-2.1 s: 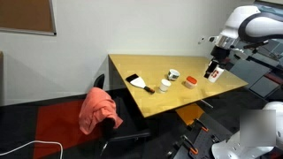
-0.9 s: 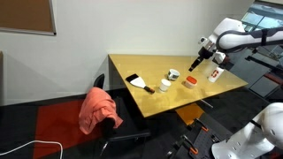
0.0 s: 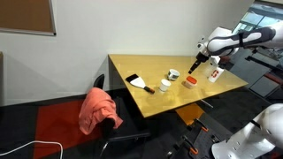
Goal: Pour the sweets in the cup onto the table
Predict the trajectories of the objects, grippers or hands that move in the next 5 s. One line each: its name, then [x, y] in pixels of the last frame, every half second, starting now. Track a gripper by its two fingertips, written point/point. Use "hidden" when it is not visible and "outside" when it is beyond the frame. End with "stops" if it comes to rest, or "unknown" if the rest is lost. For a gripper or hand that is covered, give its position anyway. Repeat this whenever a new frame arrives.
white paper cup: [165, 86] [165, 86] [165, 86] [165, 86] [165, 86] [165, 86] [164, 85] [163, 84] [164, 83] [165, 79] [167, 77]
gripper: [193, 69]/[190, 73] [186, 70]/[182, 74] [180, 74]/[177, 78] [178, 72]/[174, 76] [174, 74]/[170, 78] [171, 76]/[167, 80] [168, 79]/[165, 82] [166, 80]/[166, 81] [166, 79]/[166, 79] [167, 75]/[166, 75] [168, 73]/[168, 73]

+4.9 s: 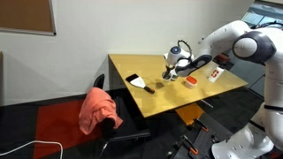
white paper cup: [167, 76] [167, 77] [167, 76] [166, 77] [168, 80] [170, 84] [172, 87] [172, 89] [172, 89] [173, 86] [174, 83]
gripper: [168, 72]/[168, 73] [168, 73]/[168, 74] [167, 71]/[167, 72] [168, 72]/[168, 72] [175, 77]/[175, 78] [179, 78]/[179, 78] [181, 80]/[180, 80] [182, 80]/[182, 80] [182, 79]/[182, 79] [181, 79]/[181, 79] [179, 77]/[179, 77]

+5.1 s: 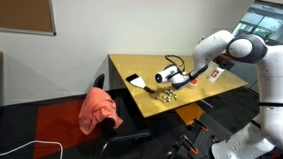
white paper cup: [174, 82] [175, 74] [175, 71] [174, 71] [170, 69] [166, 66] [163, 66] [161, 68] [160, 70] stops
gripper: [179, 76]/[179, 76] [182, 70]/[182, 70] [178, 67]/[178, 67] [177, 68]/[177, 68] [175, 67]/[175, 67] [170, 65]/[170, 65] [167, 65]/[167, 65] [166, 67]/[166, 67] [165, 69]/[164, 69] [165, 70]/[164, 70] [166, 67]/[161, 66]

